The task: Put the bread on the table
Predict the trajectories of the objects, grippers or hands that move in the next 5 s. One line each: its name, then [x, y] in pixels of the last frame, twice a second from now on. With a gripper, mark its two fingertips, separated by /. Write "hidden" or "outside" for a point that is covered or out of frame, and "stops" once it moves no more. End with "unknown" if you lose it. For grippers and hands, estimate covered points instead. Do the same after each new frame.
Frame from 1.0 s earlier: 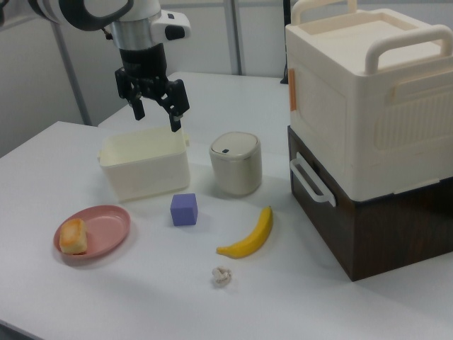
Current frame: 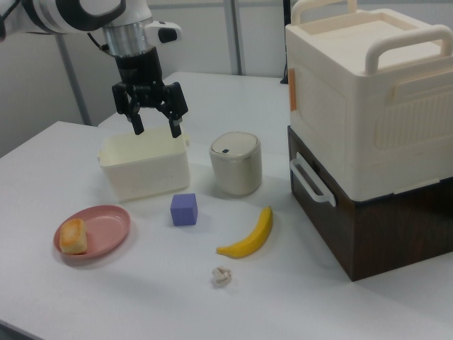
bread roll: [73, 237] [73, 237] [73, 237] [73, 237] [73, 237] [73, 237] [73, 237] [74, 236] [78, 235] [82, 235] [84, 234]
gripper: [177, 136]/[142, 134] [176, 136]/[142, 134] [177, 137]/[143, 136] [169, 148]/[132, 149] [132, 190]/[95, 192] [107, 197]/[69, 202] [76, 207]/[37, 215] [74, 222]/[37, 233] [95, 231]/[61, 242] [90, 234]/[72, 240] [92, 232]/[69, 240]

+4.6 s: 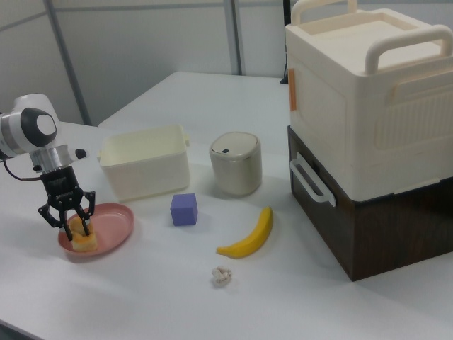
bread roll: [83, 234] [84, 234] [87, 230] [95, 220] [106, 210] [142, 206] [157, 221] [164, 232] [167, 240] [165, 246] [164, 251]
gripper: [88, 235]/[73, 240] [91, 233]/[70, 240] [83, 238]/[82, 239] [91, 230]/[90, 230] [101, 213]/[100, 213] [141, 207]/[140, 207] [154, 221]/[153, 221] [159, 236]/[158, 236] [163, 243]/[161, 243] [178, 240]/[156, 240] [187, 233]/[153, 234]

